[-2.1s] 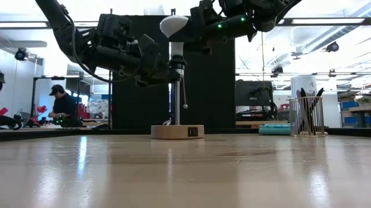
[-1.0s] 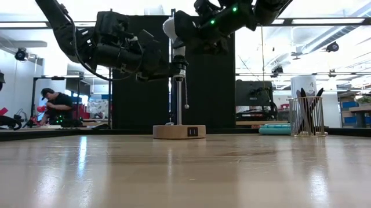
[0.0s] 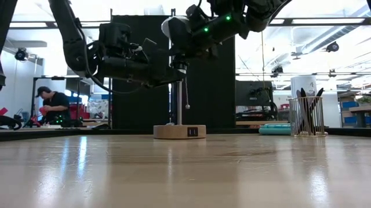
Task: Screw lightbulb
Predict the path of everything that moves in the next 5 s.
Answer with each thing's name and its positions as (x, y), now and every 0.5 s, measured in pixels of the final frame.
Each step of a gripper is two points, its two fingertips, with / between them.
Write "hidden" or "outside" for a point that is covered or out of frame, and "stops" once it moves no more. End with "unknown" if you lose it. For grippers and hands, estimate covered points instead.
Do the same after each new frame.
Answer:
lamp with wooden base: (180, 101) (179, 84) (195, 71) (189, 66) (184, 71) (182, 78) (181, 85) (184, 92) (187, 99) (189, 102) (191, 102)
white light bulb: (177, 36) (175, 15) (182, 3) (181, 5) (180, 11) (178, 18) (178, 26) (181, 32) (184, 38) (187, 43) (189, 43)
left gripper: (185, 76)/(182, 73) (182, 55)/(180, 54) (192, 37)/(187, 38) (190, 40)/(186, 40) (188, 48)/(184, 47) (186, 57)/(183, 55) (186, 65)/(183, 62) (188, 68)/(185, 65) (191, 70)/(188, 69) (192, 72)/(190, 70) (195, 72)/(192, 70)
right gripper: (170, 53)/(179, 49) (168, 27)/(174, 29) (175, 9)/(181, 13) (174, 14)/(179, 16) (173, 25)/(177, 26) (174, 37)/(177, 35) (174, 47)/(176, 44) (177, 54)/(178, 49) (179, 60)/(179, 54) (181, 61)/(182, 56) (184, 55)/(187, 53)

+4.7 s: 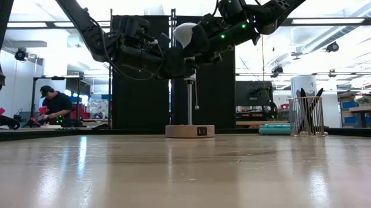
white light bulb: (188, 42) (190, 43) (191, 43) (192, 43) (194, 42) (195, 41) (191, 40) (191, 39) (191, 38) (192, 36) (192, 34)
right gripper: (181, 55)/(185, 54) (185, 54)/(188, 53) (186, 54)/(189, 53) (187, 54)/(190, 52) (188, 53)/(191, 52) (187, 51)/(193, 51) (185, 48)/(193, 48) (188, 47)/(196, 48) (188, 46)/(196, 47) (187, 45)/(194, 45) (185, 44)/(192, 43)

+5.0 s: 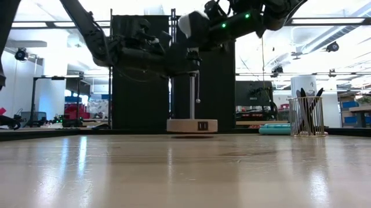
lamp with wooden base: (192, 95) (195, 76) (193, 63) (194, 64) (195, 71) (196, 74) (194, 77) (189, 84) (188, 84) stops
white light bulb: (192, 34) (189, 13) hidden (192, 4) (194, 6) (193, 8) (188, 11) (190, 21) (192, 24) stops
left gripper: (199, 66)/(196, 65) (197, 42)/(193, 43) (196, 27)/(193, 30) (198, 29)/(195, 32) (199, 37)/(196, 39) (200, 41)/(196, 42) (198, 45)/(194, 45) (196, 55)/(193, 54) (195, 57)/(192, 55) stops
right gripper: (185, 44)/(192, 43) (179, 16)/(187, 19) (184, 2)/(182, 7) (186, 3)/(185, 10) (185, 12)/(189, 17) (185, 21)/(189, 23) (183, 30)/(187, 30) (180, 32)/(187, 34) (187, 30)/(195, 34) (187, 30)/(197, 34) (185, 30)/(197, 36)

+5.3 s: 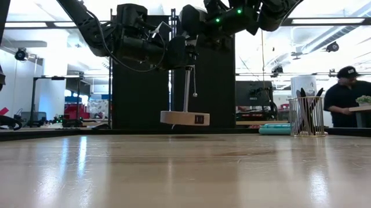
lamp with wooden base: (187, 88) (189, 75) (191, 62) (190, 54) (181, 72) (178, 90) (178, 90) (177, 91) (175, 91) stops
white light bulb: (193, 27) hidden hidden hidden hidden (200, 25) (212, 67) (220, 101) (226, 111) stops
left gripper: (195, 61)/(191, 58) (192, 43)/(189, 44) (190, 26)/(186, 29) (188, 14)/(184, 20) (188, 34)/(184, 38) (187, 51)/(182, 54) (182, 52)/(178, 57) (174, 53)/(171, 61) (170, 46)/(169, 58) (161, 51)/(165, 64) (143, 54)/(151, 68)
right gripper: (183, 30)/(198, 36) (180, 19)/(192, 23) (177, 9)/(187, 10) (178, 0)/(184, 0) (185, 1)/(186, 5) (196, 27)/(197, 33) (215, 80)/(221, 77) (225, 115)/(230, 110) (232, 128)/(237, 122) stops

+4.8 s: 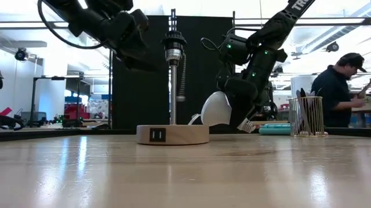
white light bulb: (225, 112) (224, 111) (222, 113) (216, 117) (210, 119) (211, 120) stops
left gripper: (150, 55)/(158, 70) (133, 52)/(140, 65) (120, 48)/(122, 61) (115, 44)/(113, 57) (114, 35)/(113, 48) (109, 20)/(112, 32) (104, 6)/(111, 16) (106, 23)/(112, 37) (95, 31)/(105, 50) (76, 17)/(94, 36) (81, 39)/(99, 55)
right gripper: (232, 129)/(237, 124) (230, 128)/(235, 124) (226, 129)/(228, 126) (221, 134)/(216, 131) (219, 138)/(211, 132) outside outside outside (248, 47)/(271, 57) (272, 47)/(293, 62) (277, 57)/(298, 71)

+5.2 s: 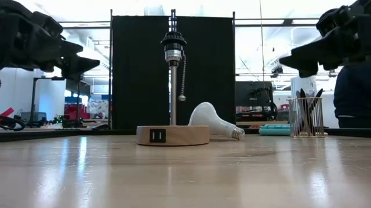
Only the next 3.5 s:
left gripper: (83, 48)/(100, 62) (85, 48)/(101, 62) (88, 47)/(101, 62) (90, 53)/(102, 68) (91, 64)/(103, 77) (92, 77)/(103, 88) (91, 90)/(102, 98) (90, 98)/(101, 104)
right gripper: (279, 61)/(300, 75) (282, 57)/(301, 72) (286, 52)/(303, 69) stops

